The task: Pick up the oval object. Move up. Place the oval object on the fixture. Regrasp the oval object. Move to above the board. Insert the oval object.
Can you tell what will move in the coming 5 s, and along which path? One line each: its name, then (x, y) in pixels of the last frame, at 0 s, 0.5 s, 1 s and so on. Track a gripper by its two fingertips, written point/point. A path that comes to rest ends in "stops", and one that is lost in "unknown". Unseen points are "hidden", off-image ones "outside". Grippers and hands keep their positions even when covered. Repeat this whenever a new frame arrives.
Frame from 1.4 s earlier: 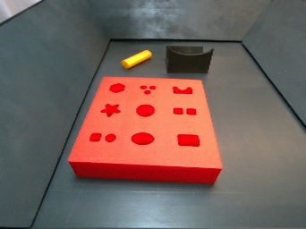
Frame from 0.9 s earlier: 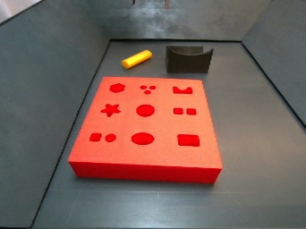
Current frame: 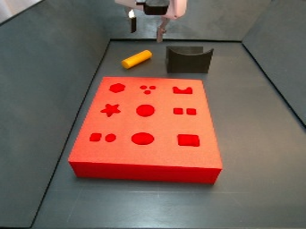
yellow oval peg: (137, 59) (137, 59) (137, 59) (137, 59) (136, 60) (136, 60) (136, 59) (137, 60) (136, 49) (136, 33) (135, 13)
gripper: (159, 41)/(136, 34) (148, 55)/(127, 48) (149, 65)/(128, 58) (145, 68)/(125, 60) (142, 69)/(121, 62) (136, 67)/(126, 64) (137, 66)/(127, 63) (137, 66)/(128, 63) (137, 57)/(127, 54) (137, 43)/(126, 40) (136, 22)/(125, 20)

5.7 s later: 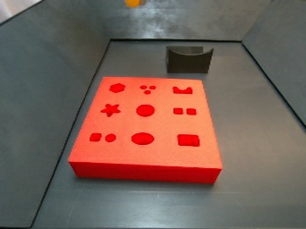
yellow oval peg: (136, 1) (152, 1) (171, 2) (184, 3) (190, 4) (191, 7) (189, 17) (188, 41) (187, 50) (187, 54) (186, 55)
gripper: (144, 4)/(130, 4) (162, 4)/(147, 5) (181, 5)/(165, 6) (193, 6)/(178, 8) (203, 6)/(188, 8) (202, 6)/(187, 7) (201, 15)/(186, 15) (198, 41)/(185, 40) (198, 51)/(185, 51) (207, 49)/(178, 48) (212, 26)/(181, 25)

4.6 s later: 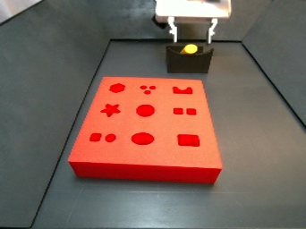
gripper: (209, 44)/(179, 43) (213, 21)/(182, 20) (220, 3)/(185, 1) (220, 2)/outside (218, 2)/outside (217, 1)/outside outside outside (210, 3)/(178, 1) (204, 28)/(174, 27) (201, 46)/(174, 47)

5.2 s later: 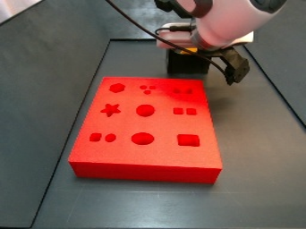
yellow oval peg: (186, 55) (186, 51) (182, 23) hidden hidden hidden hidden hidden hidden (175, 26) (176, 68)
gripper: (201, 51)/(174, 51) (194, 50)/(182, 50) (189, 26)/(176, 26) outside outside outside outside outside outside outside (195, 64)/(169, 61)

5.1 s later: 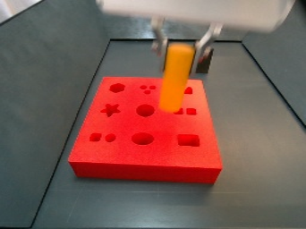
yellow oval peg: (176, 78) (162, 101) (159, 104) (155, 103) (153, 107) (151, 111) (151, 115) (150, 112) (148, 114) (146, 117) (144, 123)
gripper: (191, 73)/(166, 70) (179, 92)/(154, 90) (176, 103)/(151, 100) (169, 101)/(143, 98) (167, 103)/(141, 100) (164, 109)/(139, 106) (167, 111)/(142, 108) (170, 110)/(145, 106) (160, 110)/(135, 106) (162, 114)/(137, 110) (158, 119)/(134, 116)

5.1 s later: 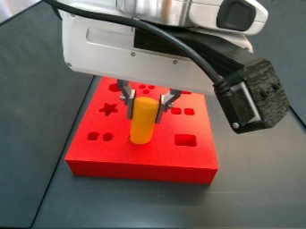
yellow oval peg: (143, 124) (145, 125) (152, 126) (148, 126) (147, 121) (149, 117) (151, 115) (157, 110) (161, 108) (158, 114) (155, 122)
red board with shaped holes: (144, 122) (146, 123) (151, 124) (148, 123) (148, 120) (150, 117) (151, 116) (156, 112) (160, 108) (158, 109) (157, 113)
gripper: (158, 120)/(134, 117) (160, 121)/(137, 117) (166, 122)/(142, 118) (162, 122)/(138, 118) (160, 117)/(137, 113) (163, 111)/(141, 108) (164, 110)/(142, 107) (170, 104)/(148, 102) (175, 101)/(154, 98) (162, 111)/(141, 110) (160, 115)/(139, 115)

